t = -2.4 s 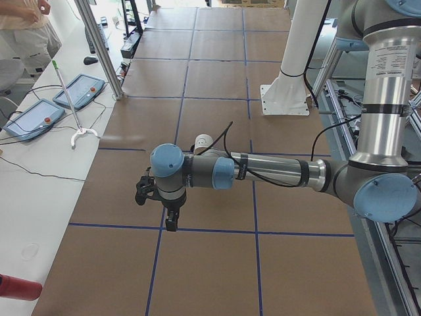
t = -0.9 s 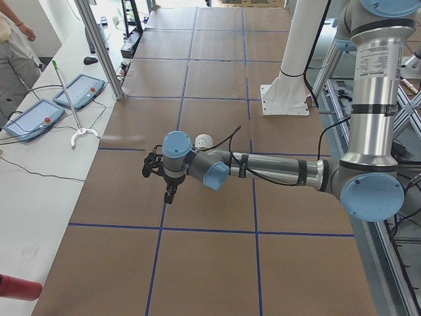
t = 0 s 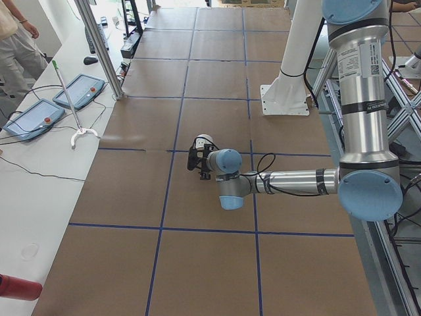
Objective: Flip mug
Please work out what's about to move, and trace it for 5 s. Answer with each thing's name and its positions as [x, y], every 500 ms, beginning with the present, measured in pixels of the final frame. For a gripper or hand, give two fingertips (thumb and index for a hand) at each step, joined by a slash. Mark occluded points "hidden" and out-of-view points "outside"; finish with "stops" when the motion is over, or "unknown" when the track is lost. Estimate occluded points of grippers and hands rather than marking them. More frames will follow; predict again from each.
white mug with black handle: [203, 145] [203, 145] [202, 144] [201, 142] [199, 134] [197, 127] hidden hidden hidden [207, 95] [207, 95]
gripper: [205, 173]/[205, 162] [206, 163]/[206, 152] [207, 153]/[207, 142] [208, 143]/[208, 133] [205, 134]/[205, 124] [202, 125]/[202, 116] [197, 113]/[197, 105] [196, 102]/[196, 97] [201, 96]/[201, 92] [205, 91]/[205, 87] [204, 88]/[204, 84]
hand on the left: outside outside outside [16, 54]/[18, 60] [16, 60]/[19, 67] [16, 66]/[19, 73] [26, 61]/[28, 67] [35, 54]/[37, 60] [38, 53]/[40, 59] [41, 52]/[43, 58] [45, 49]/[47, 55]
hand on the right: [32, 34]/[35, 39] [35, 32]/[38, 36] [38, 29]/[41, 34] [38, 29]/[41, 33] [32, 31]/[35, 36] [27, 34]/[30, 38] [34, 33]/[38, 37] [45, 31]/[48, 35] [50, 30]/[54, 34] [56, 29]/[59, 33] [55, 27]/[58, 31]

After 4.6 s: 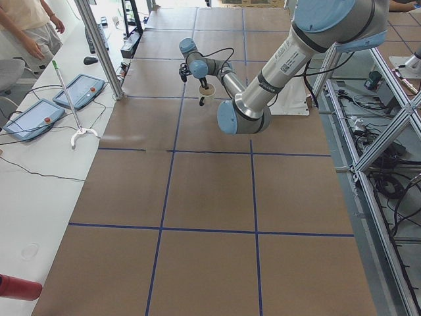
gripper: [206, 90]/[206, 86] [203, 88]/[203, 84] [199, 90]/[198, 86] [181, 120]/[179, 117] [165, 155]/[161, 152] [154, 192]/[148, 189] [158, 212]/[154, 208] [162, 232]/[160, 227] [163, 244]/[163, 239] stops
hand on the left: [41, 51]/[43, 58] [46, 48]/[48, 54] [50, 46]/[51, 52] [46, 51]/[48, 57] [44, 60]/[46, 65] [42, 69]/[45, 74] [45, 67]/[48, 72] [47, 64]/[50, 70] [52, 59]/[54, 65] [58, 53]/[59, 59] [59, 52]/[60, 58]
hand on the right: [57, 28]/[60, 33] [54, 26]/[57, 30] [52, 24]/[56, 28] [56, 26]/[60, 30] [56, 31]/[60, 35] [53, 39]/[57, 44] [57, 38]/[63, 41] [61, 36]/[68, 38] [65, 34]/[74, 35] [67, 31]/[77, 32] [68, 30]/[78, 31]

